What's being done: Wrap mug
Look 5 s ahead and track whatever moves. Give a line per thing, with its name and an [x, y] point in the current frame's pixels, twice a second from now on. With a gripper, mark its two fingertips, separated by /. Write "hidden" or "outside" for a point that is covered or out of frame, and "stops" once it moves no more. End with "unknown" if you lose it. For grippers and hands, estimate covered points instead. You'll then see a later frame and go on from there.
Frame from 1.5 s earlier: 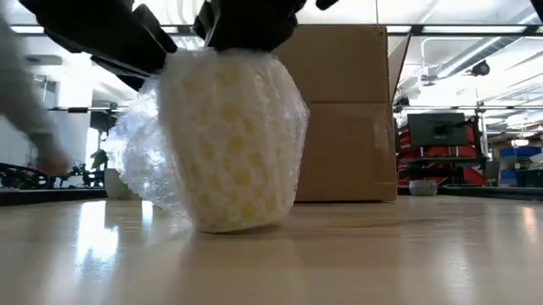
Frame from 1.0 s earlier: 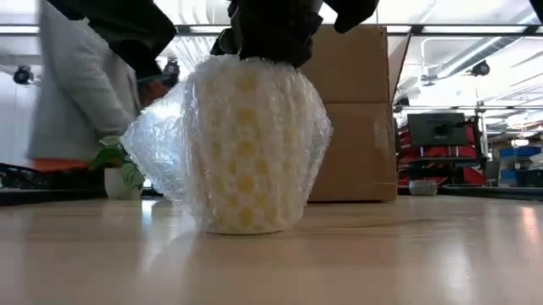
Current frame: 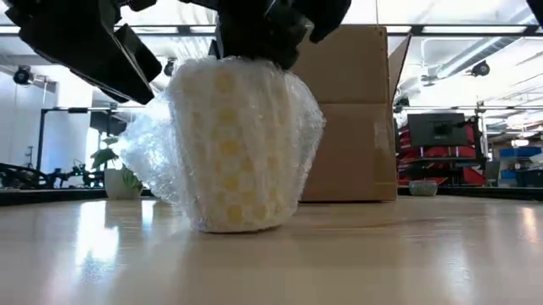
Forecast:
white mug with yellow dots: [235, 146] [232, 146] [230, 147] [227, 147] [241, 127] [255, 107] hidden hidden hidden hidden hidden
clear bubble wrap: [223, 144] [221, 144] [220, 144] [218, 144] [231, 124] [244, 103] hidden hidden hidden hidden hidden
left gripper: [149, 100]/[126, 101] [148, 102]/[130, 102] [147, 104]/[134, 103] [146, 106]/[137, 103] [148, 105]/[134, 104] [149, 104]/[130, 105] [150, 99]/[130, 103] [150, 100]/[130, 103] [149, 101]/[129, 104] [148, 102]/[128, 104] [144, 80]/[125, 89]
right gripper: [244, 98]/[233, 91] [250, 72]/[226, 64] [255, 46]/[219, 37] [260, 20]/[212, 10] [256, 57]/[229, 33] [251, 93]/[246, 55] outside outside [288, 97]/[284, 89] [291, 98]/[280, 92] [318, 54]/[307, 41]

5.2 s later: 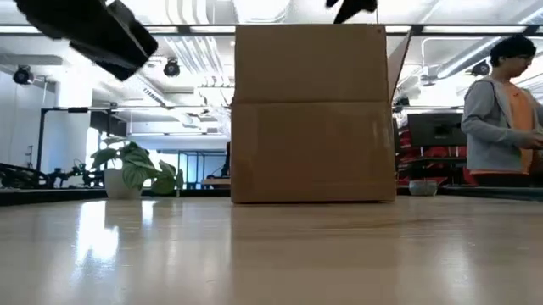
left gripper: [142, 64]/[124, 79] [142, 55]/[118, 78] [154, 68]/[122, 96] [156, 78]/[122, 111] [148, 75]/[114, 115] [137, 80]/[107, 121] [128, 68]/[103, 117] [135, 77]/[103, 123] [137, 91]/[103, 130] [137, 103]/[102, 135] [137, 114]/[102, 140]
right gripper: [334, 25]/[327, 7] [365, 15]/[355, 2] [355, 27]/[374, 50] [356, 54]/[392, 97] [384, 82]/[416, 119] [413, 75]/[443, 119] [423, 88]/[455, 125] [431, 76]/[454, 110] [430, 81]/[453, 111] stops

